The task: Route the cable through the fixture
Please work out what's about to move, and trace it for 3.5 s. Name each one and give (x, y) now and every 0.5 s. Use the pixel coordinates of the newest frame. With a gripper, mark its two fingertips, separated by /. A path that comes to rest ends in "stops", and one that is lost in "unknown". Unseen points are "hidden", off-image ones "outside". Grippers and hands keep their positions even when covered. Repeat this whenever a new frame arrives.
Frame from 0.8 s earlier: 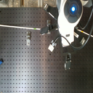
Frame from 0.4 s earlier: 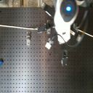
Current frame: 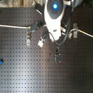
robot's right gripper: (51, 26)/(51, 25) (48, 25)/(47, 24) (47, 25)/(47, 24) (46, 25)/(46, 25) (46, 27)/(46, 26) (46, 26)/(46, 25) (46, 27)/(45, 26) (45, 28)/(45, 27)

